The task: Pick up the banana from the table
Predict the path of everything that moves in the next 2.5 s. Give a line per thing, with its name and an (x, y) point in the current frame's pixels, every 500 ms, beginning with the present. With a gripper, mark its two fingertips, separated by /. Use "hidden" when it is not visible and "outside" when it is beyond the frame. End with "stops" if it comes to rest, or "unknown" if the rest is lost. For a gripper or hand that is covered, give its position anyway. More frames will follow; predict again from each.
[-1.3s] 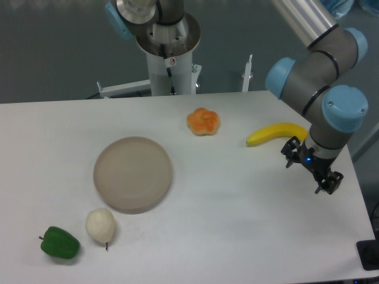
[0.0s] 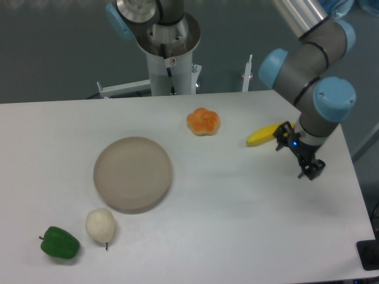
yellow banana: (280, 134) (280, 134) (280, 134) (284, 135) (301, 141) (313, 168)
gripper: (301, 176)/(280, 151) (283, 149)/(269, 124) (275, 141)/(262, 118) (272, 135)/(269, 131) (292, 138)/(289, 134) (301, 173)/(297, 170)

